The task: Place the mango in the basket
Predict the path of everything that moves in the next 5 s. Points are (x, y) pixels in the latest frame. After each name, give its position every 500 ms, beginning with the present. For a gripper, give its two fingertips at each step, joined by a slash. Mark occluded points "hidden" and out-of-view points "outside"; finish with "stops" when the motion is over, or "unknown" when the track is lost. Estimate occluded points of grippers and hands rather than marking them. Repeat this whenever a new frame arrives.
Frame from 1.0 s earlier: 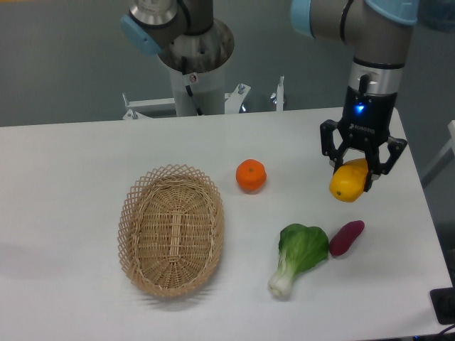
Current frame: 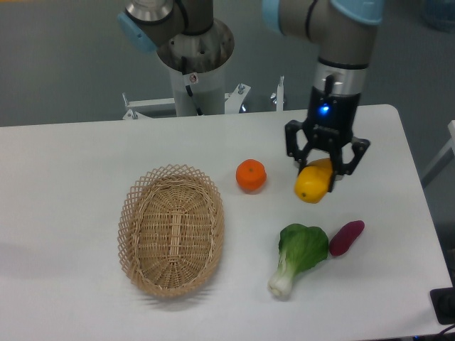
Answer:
yellow mango: (315, 180) (269, 195) (223, 210) (186, 228) (166, 231) (164, 232) (165, 235) stops
gripper: (330, 187)/(306, 180) (275, 201)/(252, 194) (231, 216)/(211, 209) (194, 237)/(175, 232) (173, 242)/(154, 235) (170, 243)/(152, 236) (173, 243)/(150, 232) (184, 247)/(150, 233) (253, 232)/(215, 218) (318, 209)/(278, 190) (355, 186)/(312, 164)

